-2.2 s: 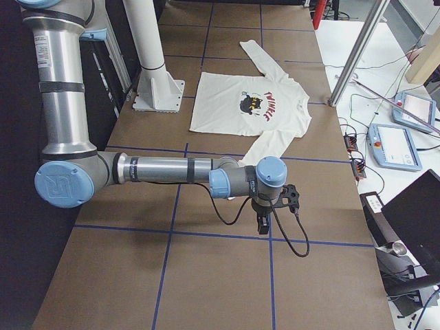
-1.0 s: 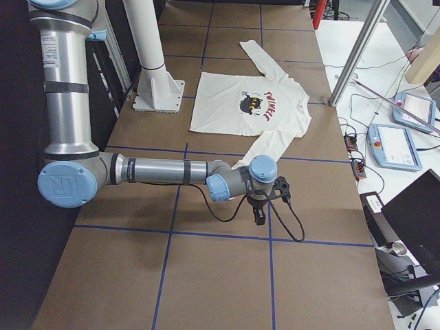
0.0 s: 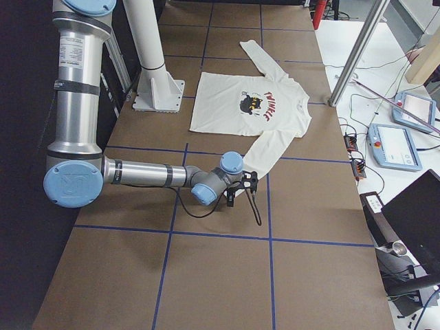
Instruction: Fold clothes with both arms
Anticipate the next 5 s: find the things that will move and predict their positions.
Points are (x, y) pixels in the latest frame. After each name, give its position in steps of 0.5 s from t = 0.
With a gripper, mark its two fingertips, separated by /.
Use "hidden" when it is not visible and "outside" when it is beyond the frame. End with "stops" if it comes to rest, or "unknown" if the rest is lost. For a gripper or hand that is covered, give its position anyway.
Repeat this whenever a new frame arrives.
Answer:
robot's left gripper: outside outside outside outside outside outside outside (251, 6)/(247, 10) (252, 24)/(250, 28) (252, 36)/(251, 41) (252, 40)/(252, 43)
robot's right gripper: (232, 187)/(230, 204) (231, 192)/(230, 201) (231, 192)/(231, 194) (241, 172)/(241, 172) (265, 108)/(265, 109) (262, 69)/(262, 70) (256, 61)/(256, 62) (257, 51)/(257, 62) (268, 70)/(266, 84) (275, 91)/(272, 107) (275, 94)/(272, 110)

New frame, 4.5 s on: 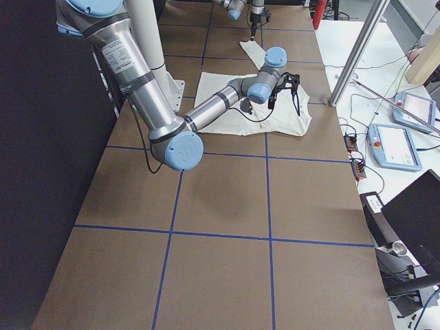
robot's left gripper: (252, 37)/(251, 42) (252, 40)/(252, 43) (252, 40)/(252, 43) (252, 40)/(251, 43) (251, 41)/(251, 44) (251, 42)/(251, 42) (254, 39)/(254, 39) (257, 47)/(257, 47) (259, 92)/(259, 92) (258, 110)/(259, 111) (251, 81)/(253, 84)
robot's right gripper: (275, 92)/(272, 108) (275, 94)/(272, 110) (274, 94)/(271, 110) (274, 95)/(271, 111) (274, 95)/(271, 111) (274, 96)/(270, 112) (275, 98)/(271, 115) (276, 115)/(274, 134) (274, 123)/(273, 142) (273, 124)/(271, 143) (258, 114)/(255, 131)

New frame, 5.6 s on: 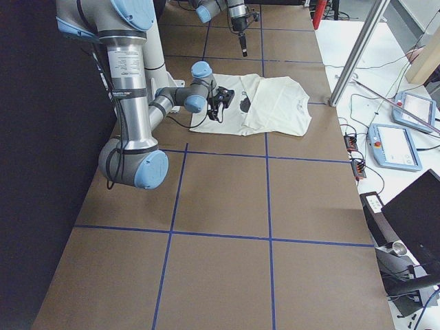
robot's left gripper: (245, 53)/(245, 55) (245, 49)/(246, 50) (246, 43)/(247, 44) (246, 40)/(247, 41) (246, 39)/(247, 39) (247, 38)/(248, 38) (244, 39)/(245, 40) (220, 55)/(223, 59) (204, 66)/(207, 71) (200, 70)/(203, 75) (200, 71)/(203, 75)
robot's right gripper: (218, 108)/(210, 121) (202, 118)/(193, 128) (195, 123)/(187, 132) (193, 127)/(187, 133) (191, 127)/(187, 132) (190, 131)/(190, 131) (190, 126)/(190, 126) (187, 118)/(187, 118) stops

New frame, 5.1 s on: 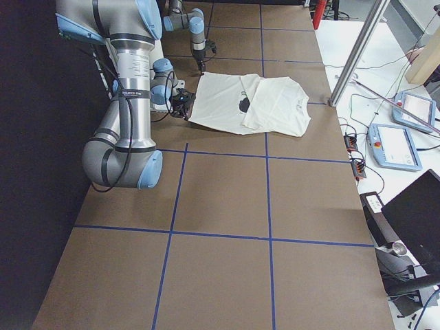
white long-sleeved shirt: (250, 104) (250, 103) (249, 103) (249, 103) (251, 104) (252, 105) (258, 105) (263, 106) stops
robot's left gripper: (200, 71)/(203, 75) (201, 72)/(203, 76) (203, 73)/(203, 73) (199, 67)/(200, 67) (192, 61)/(192, 61) (226, 57)/(226, 58) (254, 65)/(255, 66) (268, 71)/(268, 71) (271, 71)/(271, 71) (271, 70)/(272, 71) (267, 65)/(268, 66)
robot's right gripper: (187, 120)/(187, 120) (187, 120)/(187, 120) (187, 120)/(187, 120) (185, 119)/(185, 119) (180, 113)/(180, 113) (217, 107)/(217, 107) (257, 120)/(257, 120) (279, 131)/(279, 131) (283, 132)/(283, 132) (284, 129)/(282, 131) (260, 124)/(256, 130)

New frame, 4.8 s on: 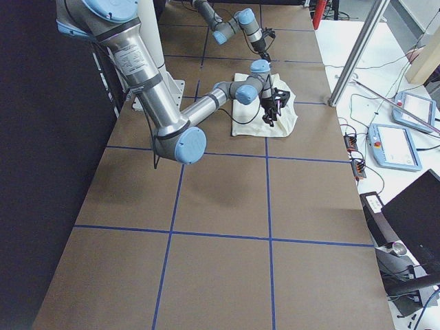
white long-sleeved shirt: (264, 106) (264, 106) (264, 106) (264, 106) (257, 108) (241, 113) (225, 118) (216, 121) stops
robot's left gripper: (268, 66)/(270, 68) (266, 64)/(267, 66) (265, 64)/(267, 66) (265, 64)/(267, 66) (265, 63)/(267, 65) (263, 61)/(265, 63) (249, 65)/(252, 66) (226, 77)/(229, 79) (221, 82)/(224, 85) (222, 84)/(225, 86) (224, 84)/(226, 86)
robot's right gripper: (275, 122)/(272, 127) (242, 128)/(237, 135) (236, 129)/(231, 136) (234, 136)/(234, 137) (227, 130)/(227, 130) (178, 120)/(178, 120) (171, 114)/(167, 119) (223, 107)/(212, 119) (244, 106)/(234, 119) stops

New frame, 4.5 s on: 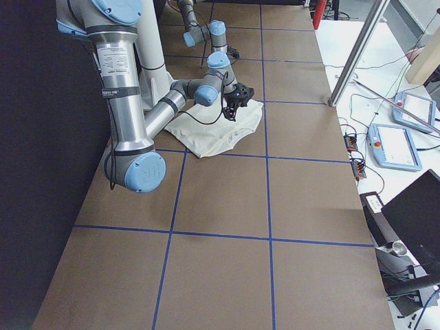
white long-sleeved shirt: (216, 121) (216, 121) (216, 121) (219, 119) (233, 113) (246, 106) (253, 103) stops
robot's left gripper: (222, 84)/(225, 86) (225, 84)/(227, 86) (228, 84)/(229, 85) (234, 82)/(234, 82) (270, 76)/(270, 76) (294, 77)/(294, 77) (280, 68)/(282, 68) (277, 66)/(279, 66) stops
robot's right gripper: (245, 107)/(235, 121) (245, 107)/(235, 121) (245, 107)/(235, 121) (245, 109)/(235, 122) (248, 100)/(238, 114) (247, 94)/(238, 108) (229, 93)/(221, 106) (216, 104)/(209, 113) (215, 109)/(209, 117) (212, 112)/(211, 114) (211, 109)/(211, 109)

